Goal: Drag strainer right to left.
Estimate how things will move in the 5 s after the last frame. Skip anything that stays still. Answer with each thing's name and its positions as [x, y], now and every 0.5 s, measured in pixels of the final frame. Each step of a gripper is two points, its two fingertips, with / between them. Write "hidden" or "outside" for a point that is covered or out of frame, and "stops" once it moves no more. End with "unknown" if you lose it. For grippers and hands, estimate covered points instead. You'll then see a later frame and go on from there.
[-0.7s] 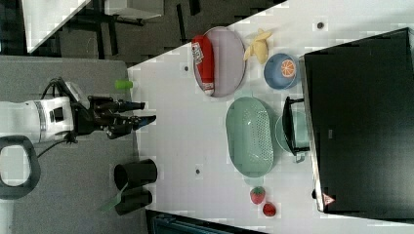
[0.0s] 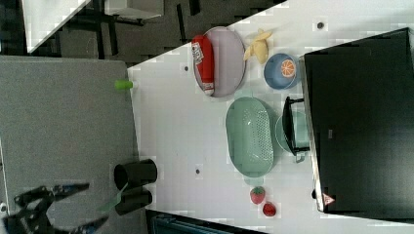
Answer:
green oval strainer: [250, 137] [250, 137] [250, 137] [249, 136] [242, 138] [229, 141] [216, 145] [206, 146] [196, 147] [186, 147] [180, 148]
black robot gripper: [89, 186]/[108, 218] [148, 162]/[161, 192] [207, 138]/[214, 166] [241, 123]/[245, 149] [237, 123]/[240, 149] [224, 127]/[226, 151] [211, 132]/[213, 154] [200, 133]/[201, 154] [189, 133]/[190, 155] [178, 134]/[179, 155] [175, 137]/[176, 157]

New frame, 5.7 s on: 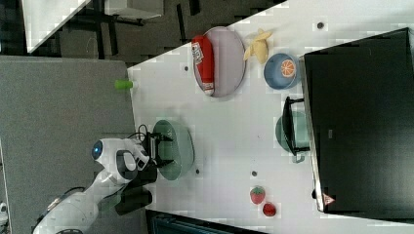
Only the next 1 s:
black robot gripper: [173, 140]/[174, 161] [158, 122]/[168, 145] [143, 103]/[161, 129]

